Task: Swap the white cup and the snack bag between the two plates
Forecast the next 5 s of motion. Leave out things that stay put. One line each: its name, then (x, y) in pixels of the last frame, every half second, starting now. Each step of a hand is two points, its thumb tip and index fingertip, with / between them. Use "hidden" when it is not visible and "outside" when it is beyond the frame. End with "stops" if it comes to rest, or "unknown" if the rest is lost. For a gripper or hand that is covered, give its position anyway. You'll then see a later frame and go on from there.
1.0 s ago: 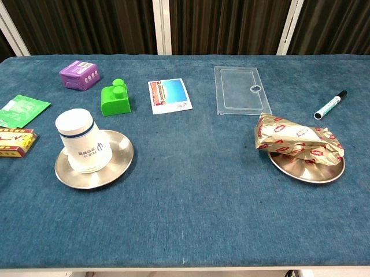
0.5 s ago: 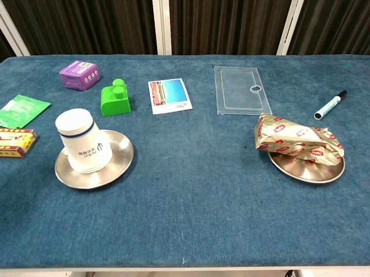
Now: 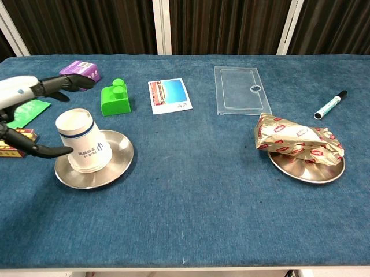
white paper cup: (84, 141) (87, 138) (129, 93) (173, 115) stops
gold snack bag: (297, 140) (297, 140) (297, 140) (297, 140) (297, 140) (299, 141) (292, 151) (221, 174) (189, 193) stops
left robot hand: (73, 150)/(95, 83) (85, 143)/(97, 115) (129, 96)/(133, 59) (176, 120)/(181, 85) (148, 120)/(163, 52) (50, 119)/(68, 38) (24, 126)/(44, 46) outside outside outside outside
right robot hand: outside outside outside outside outside (340, 160)/(306, 100) (299, 162)/(290, 135) (236, 179)/(219, 152) (210, 189)/(171, 140) (225, 122)/(186, 51) (182, 125)/(153, 72)

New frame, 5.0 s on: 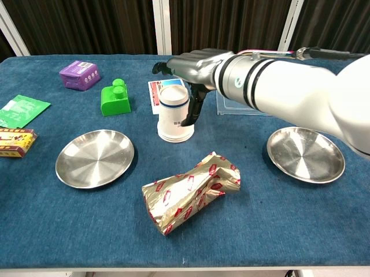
white paper cup: (175, 114) (182, 114) (246, 66) (304, 115) (305, 136) stops
gold snack bag: (189, 193) (189, 193) (189, 193) (189, 193) (189, 193) (189, 192) (190, 191) (151, 164) (102, 137) (80, 153) (80, 156)
left robot hand: outside outside outside outside (33, 172)/(68, 82) (109, 207)/(148, 117) (177, 214)/(203, 151) (177, 160)/(186, 139) (131, 131)/(139, 109) (101, 151)/(117, 105) (91, 158)/(117, 78)
right robot hand: (182, 125)/(153, 72) (183, 123)/(166, 87) (251, 81)/(232, 36) (314, 130)/(287, 91) (319, 153)/(281, 104) outside outside outside outside outside outside

